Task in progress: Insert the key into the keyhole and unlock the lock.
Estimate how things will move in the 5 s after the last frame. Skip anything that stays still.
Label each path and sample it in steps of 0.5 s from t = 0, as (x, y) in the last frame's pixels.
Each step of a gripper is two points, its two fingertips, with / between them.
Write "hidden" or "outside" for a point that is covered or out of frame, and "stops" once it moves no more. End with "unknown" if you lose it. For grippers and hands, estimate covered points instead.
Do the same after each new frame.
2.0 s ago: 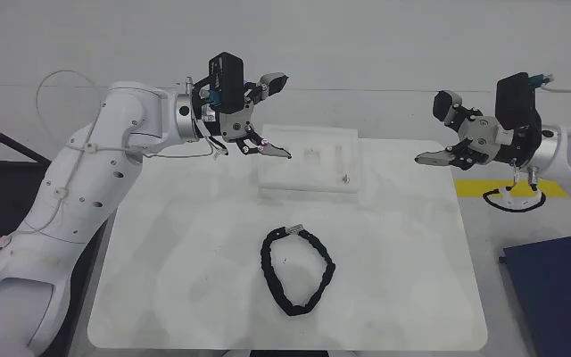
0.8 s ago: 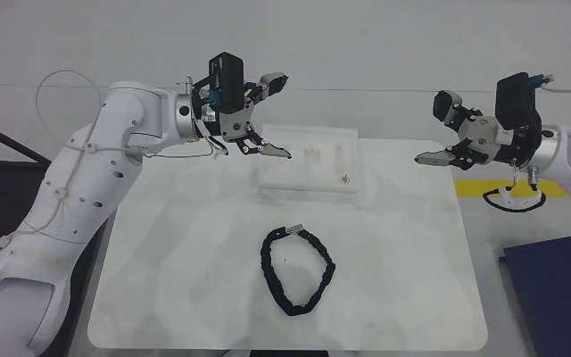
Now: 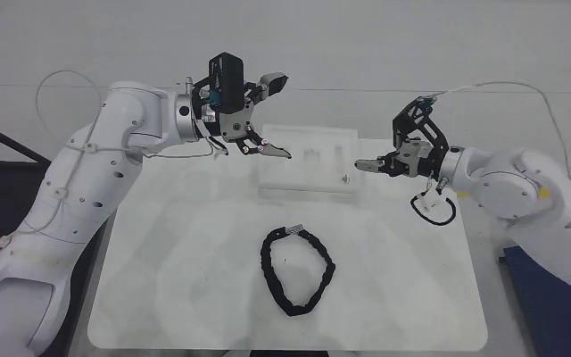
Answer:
robot's right gripper: (356, 166)/(389, 132) (323, 173)/(362, 161) (314, 172)/(357, 167) (313, 176)/(354, 172) (313, 175)/(355, 172) (315, 175)/(357, 174) (321, 180)/(348, 178) (332, 178)/(345, 178) (339, 179)/(340, 179) (345, 175)/(346, 175) (349, 175)/(350, 175)

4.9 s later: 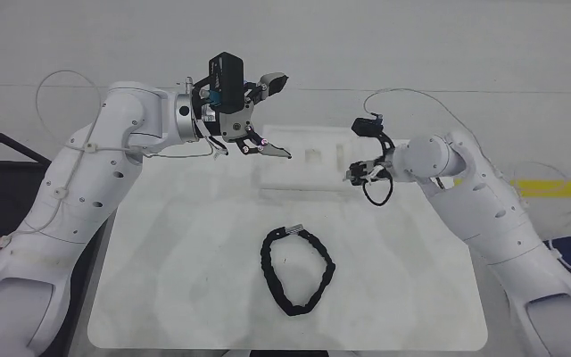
small metal key: (347, 177) (376, 157) (399, 141) stops
robot's left gripper: (285, 76)/(289, 158) (285, 76)/(289, 158) (285, 76)/(289, 158) (285, 76)/(289, 158) (283, 97)/(292, 170) (282, 156)/(289, 216) (282, 194)/(284, 249) (283, 206)/(284, 259) (285, 200)/(290, 253) (285, 203)/(292, 255) (285, 207)/(292, 252)
robot's right gripper: (346, 176)/(347, 176) (376, 154)/(377, 154) (403, 137)/(403, 137) stops

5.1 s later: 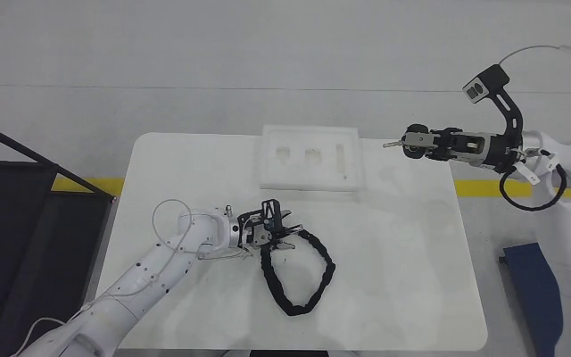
small metal key: (398, 143) (398, 143) (398, 143) (398, 143) (398, 143) (409, 138) (429, 138) (436, 149) (436, 155) (432, 164) (427, 174)
black chain lock: (297, 270) (297, 270) (298, 270) (302, 268) (319, 251) (331, 231) (342, 209) (358, 204) (363, 200) (367, 202) (375, 199)
robot's left gripper: (287, 210)/(293, 250) (292, 218)/(295, 241) (295, 230)/(295, 231) (307, 225)/(307, 227) (329, 226)/(329, 228) (339, 212)/(339, 215) (356, 194)/(356, 196) (382, 181)/(382, 183) (382, 181)/(382, 183) (387, 178)/(387, 181) (398, 177)/(399, 180)
robot's right gripper: (402, 138)/(402, 138) (402, 138)/(402, 138) (402, 138)/(402, 138) (402, 138)/(402, 138) (402, 138)/(402, 138) (408, 134)/(408, 134) (436, 131)/(436, 132) (442, 146)/(442, 146) (442, 145)/(442, 146) (437, 152)/(437, 152) (428, 170)/(429, 169)

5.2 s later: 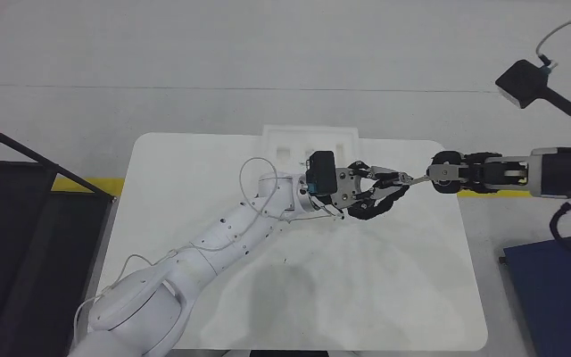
small metal key: (425, 178) (428, 177) (426, 176) (425, 176) (423, 177) (418, 176) (412, 172) (405, 168) (405, 159) stops
black chain lock: (378, 197) (385, 202) (386, 203) (386, 203) (386, 203) (384, 201) (380, 198) (377, 195) (372, 192) (368, 191) (367, 195)
robot's left gripper: (402, 177)/(402, 180) (409, 179)/(410, 181) (411, 182)/(411, 184) (411, 182)/(411, 184) (411, 181)/(411, 183) (411, 182)/(411, 184) (412, 183)/(412, 185) (403, 173)/(403, 176) (390, 160)/(390, 162) (391, 163)/(391, 165) (390, 169)/(391, 171)
robot's right gripper: (427, 172)/(427, 172) (429, 170)/(430, 170) (427, 170)/(428, 170) (427, 169)/(427, 169) (426, 173)/(427, 173) (425, 174)/(426, 174) (417, 177)/(421, 176) (402, 163)/(445, 139) (408, 205)/(437, 136) (406, 209)/(434, 138) (402, 217)/(425, 131)

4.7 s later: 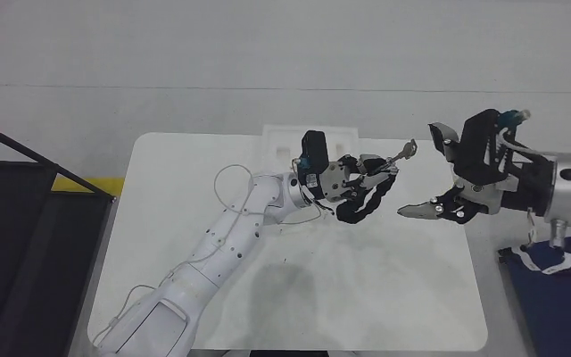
small metal key: (402, 154) (406, 156) (403, 160) (404, 165) (405, 180) (402, 187) (399, 187) (395, 194) (384, 202) (351, 206) (344, 216)
black chain lock: (367, 193) (368, 196) (369, 196) (366, 197) (363, 206) (361, 212) (358, 212) (358, 221) (355, 228) (342, 229) (341, 229)
robot's left gripper: (389, 165)/(389, 167) (392, 170)/(392, 172) (393, 170)/(394, 172) (391, 174)/(392, 176) (390, 188)/(391, 190) (387, 194)/(387, 196) (382, 194)/(382, 195) (381, 201)/(381, 203) (364, 201)/(364, 203) (332, 211)/(332, 213) (326, 205)/(332, 233)
robot's right gripper: (400, 217)/(425, 135) (400, 222)/(418, 136) (400, 235)/(408, 152) (407, 222)/(421, 140) (404, 213)/(405, 158) (400, 199)/(400, 166) (395, 187)/(395, 184) (391, 203)/(391, 201) (391, 216)/(393, 175) (410, 202)/(423, 143) (409, 207)/(423, 148)

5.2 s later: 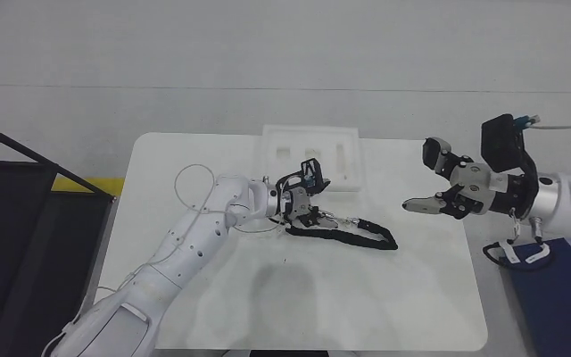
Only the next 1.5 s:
robot's left gripper: (326, 182)/(336, 228) (322, 135)/(329, 203) (299, 104)/(306, 182) (288, 96)/(296, 174)
robot's right gripper: (406, 209)/(419, 149) (402, 196)/(416, 130) (399, 182)/(417, 117) (401, 176)/(421, 112)

